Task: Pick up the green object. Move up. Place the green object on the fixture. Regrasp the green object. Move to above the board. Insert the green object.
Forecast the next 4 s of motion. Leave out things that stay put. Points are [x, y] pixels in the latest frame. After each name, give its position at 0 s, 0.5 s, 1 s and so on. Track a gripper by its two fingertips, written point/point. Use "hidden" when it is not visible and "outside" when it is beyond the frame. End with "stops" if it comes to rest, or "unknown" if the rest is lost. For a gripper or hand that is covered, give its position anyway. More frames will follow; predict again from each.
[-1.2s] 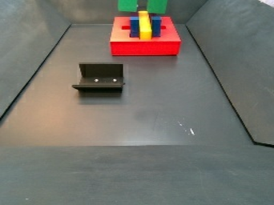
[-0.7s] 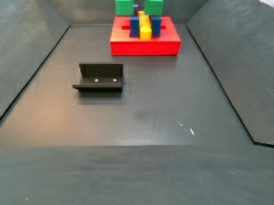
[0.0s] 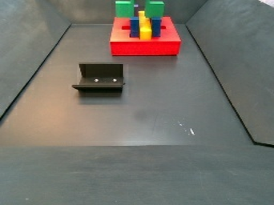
green arch-shaped block: [140, 4] [143, 6] [145, 12] [145, 14] [143, 15] [143, 15] [143, 15] [144, 16] [145, 17]
gripper: outside outside [139, 0]/[150, 0] [139, 4]/[149, 4] [136, 5]/[147, 5] [136, 5]/[147, 5] [136, 5]/[147, 5] [138, 7]/[149, 7] [138, 10]/[148, 10]

